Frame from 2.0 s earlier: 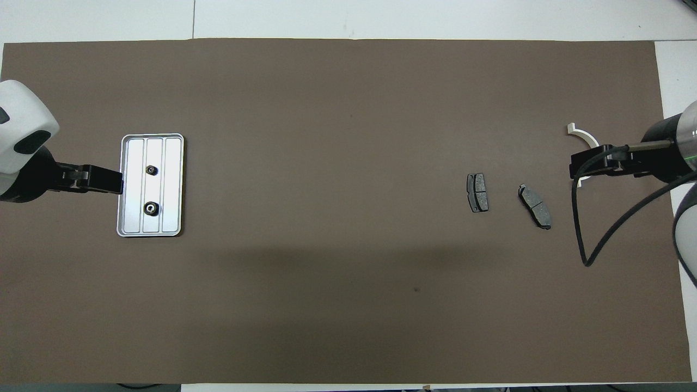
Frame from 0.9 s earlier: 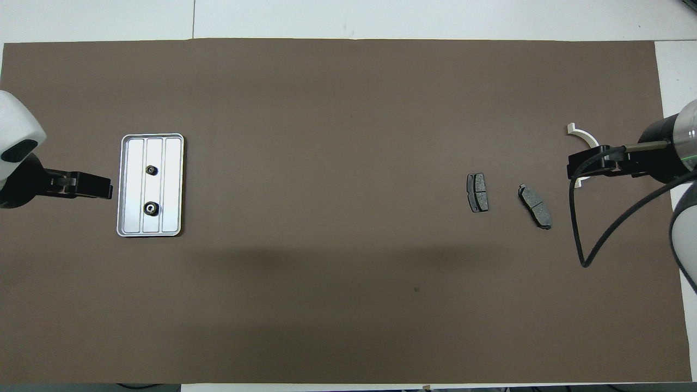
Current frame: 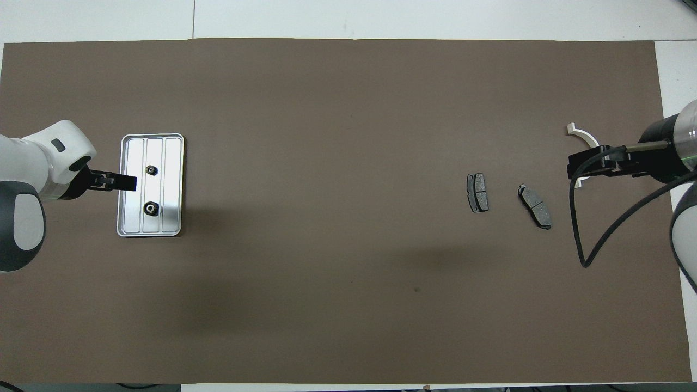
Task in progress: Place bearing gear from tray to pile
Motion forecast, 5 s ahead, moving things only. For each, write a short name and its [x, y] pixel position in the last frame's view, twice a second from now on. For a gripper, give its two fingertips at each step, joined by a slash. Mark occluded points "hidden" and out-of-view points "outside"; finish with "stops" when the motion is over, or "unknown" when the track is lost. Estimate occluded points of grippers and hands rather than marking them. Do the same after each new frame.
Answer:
larger black bearing gear: [151, 208] [151, 208] [151, 208] [151, 208] [151, 208] [151, 208] [151, 208] [155, 199] [169, 167] [221, 156] [313, 176]
robot's left gripper: [130, 183]/[85, 180] [145, 201]/[103, 199] [154, 212]/[114, 210] [159, 213]/[120, 211] [166, 210]/[128, 208] [168, 210]/[130, 208] [164, 210]/[137, 208] [155, 203]/[141, 202] [145, 166]/[128, 166] [243, 171]/[226, 175] [296, 187]/[280, 192]
robot's right gripper: [632, 170]/[573, 171] [633, 170]/[573, 171] [632, 171]/[573, 173] [625, 173]/[568, 174] [613, 169]/[558, 170] [597, 172]/[546, 173] [581, 177]/[532, 179] [565, 186]/[520, 187] stops

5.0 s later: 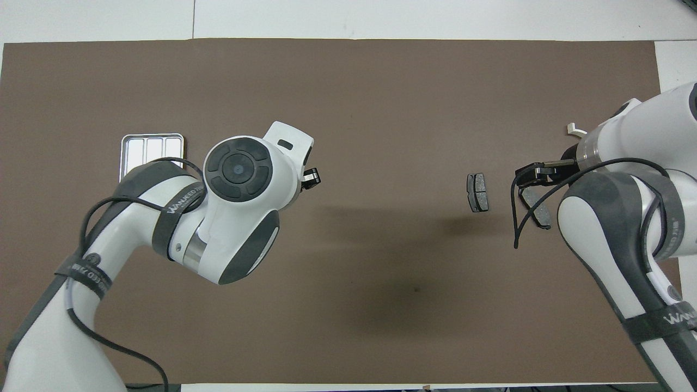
larger black bearing gear: [313, 176] hidden hidden hidden hidden hidden [318, 198] [318, 198] [318, 198] hidden hidden
robot's left gripper: [295, 187]/[280, 192] [317, 189]/[304, 194] [320, 190]/[306, 195] [325, 195]/[312, 200] [326, 195]/[311, 201] [331, 185]/[298, 198] [249, 137]/[209, 148] [144, 124]/[98, 128] [93, 140]/[49, 139] [124, 154]/[84, 153] [148, 170]/[111, 168]
robot's right gripper: [568, 182]/[522, 183] [568, 182]/[522, 183] [559, 182]/[513, 185] [559, 182]/[513, 185] [559, 182]/[513, 185] [558, 182]/[512, 185] [517, 189]/[470, 186] [440, 207]/[397, 196] [397, 214]/[358, 197] [364, 210]/[327, 191] [346, 202]/[311, 183]

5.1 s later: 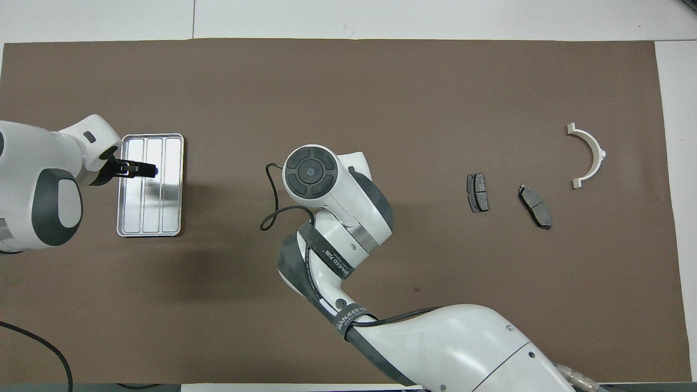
smaller black bearing gear: [151, 170] hidden hidden hidden [152, 170] [153, 168] [154, 164] [166, 160] [228, 158] hidden hidden
robot's left gripper: [149, 171]/[113, 169] [156, 174]/[121, 172] [160, 171]/[125, 169] [167, 170]/[133, 167] [160, 169]/[142, 168] [155, 168]/[145, 168] [152, 165]/[143, 165] [167, 164]/[157, 165] [244, 169]/[234, 171] [320, 203]/[309, 206] [328, 205]/[319, 208]
robot's right gripper: [343, 200]/[308, 181] [338, 197]/[304, 181] [333, 199]/[300, 183] [335, 202]/[302, 187] [331, 203]/[311, 193] [327, 202]/[315, 196] [337, 194]/[325, 187] [391, 168]/[376, 164] [485, 141]/[468, 143] [544, 129]/[528, 134] [553, 137]/[538, 141]

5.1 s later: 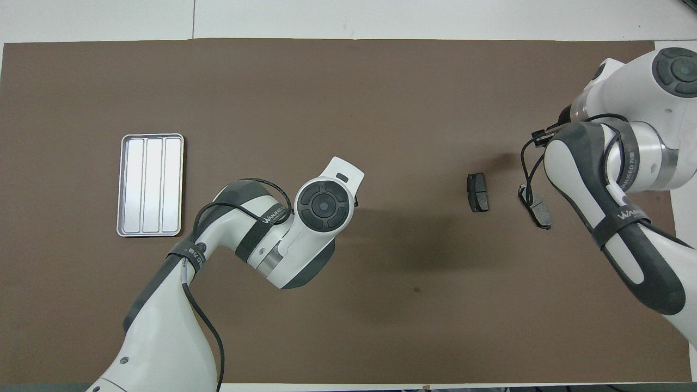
robot's left gripper: [330, 205]/[320, 208] [333, 204]/[324, 206] [334, 204]/[325, 207] [335, 206]/[322, 209] [330, 179]/[291, 189] [180, 135]/[126, 143] [53, 145]/outside [45, 179]/outside [52, 175]/outside [65, 176]/[1, 177] [66, 177]/[3, 178]
robot's right gripper: [553, 138]/[538, 142] [550, 140]/[537, 144] [558, 148]/[545, 152] [554, 148]/[541, 152] [553, 148]/[540, 152] [567, 142]/[531, 152] [531, 154]/[488, 159] [435, 196]/[390, 188] [378, 214]/[336, 203] [358, 217]/[319, 206] [347, 211]/[310, 199]

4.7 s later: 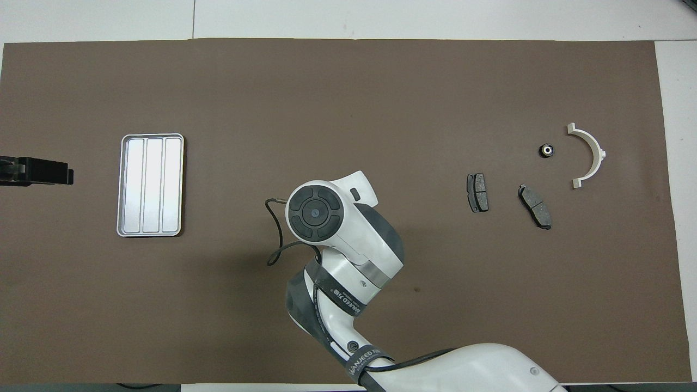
robot's left gripper: [65, 176]/[1, 176] [67, 177]/[4, 178] [70, 177]/[7, 178] [70, 177]/[7, 178] [71, 177]/[8, 178] [71, 177]/[8, 178] [71, 177]/[9, 178] [74, 187]/[12, 188] stops
robot's right gripper: [349, 216]/[310, 204] [347, 210]/[310, 199] [348, 210]/[316, 200] [346, 210]/[317, 201] [339, 208]/[324, 203] [336, 207]/[327, 204] [351, 197]/[341, 194] [423, 169]/[412, 169] [494, 148]/[483, 150] [517, 143]/[506, 145] [508, 145]/[498, 147]

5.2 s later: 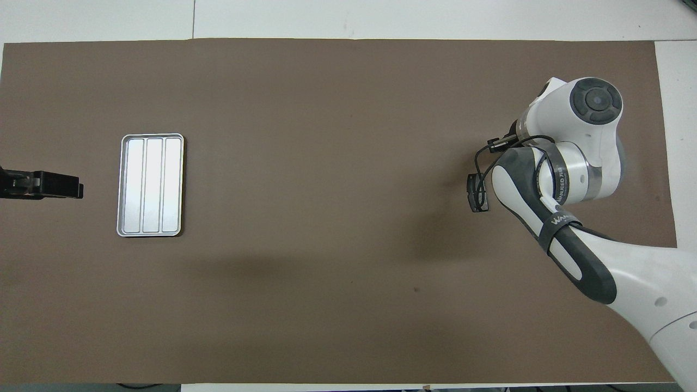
robot's left gripper: [75, 190]/[14, 191] [79, 191]/[19, 193] [81, 192]/[22, 193] [82, 193]/[22, 194] [82, 193]/[23, 194] [83, 192]/[23, 193] [89, 191]/[31, 192] stops
robot's right gripper: [510, 144]/[501, 146] [508, 144]/[499, 147] [513, 143]/[492, 148] [520, 138]/[484, 148] [525, 135]/[488, 145] [534, 132]/[496, 142] [573, 135]/[527, 147] [632, 183]/[574, 193] [642, 205]/[582, 212] stops

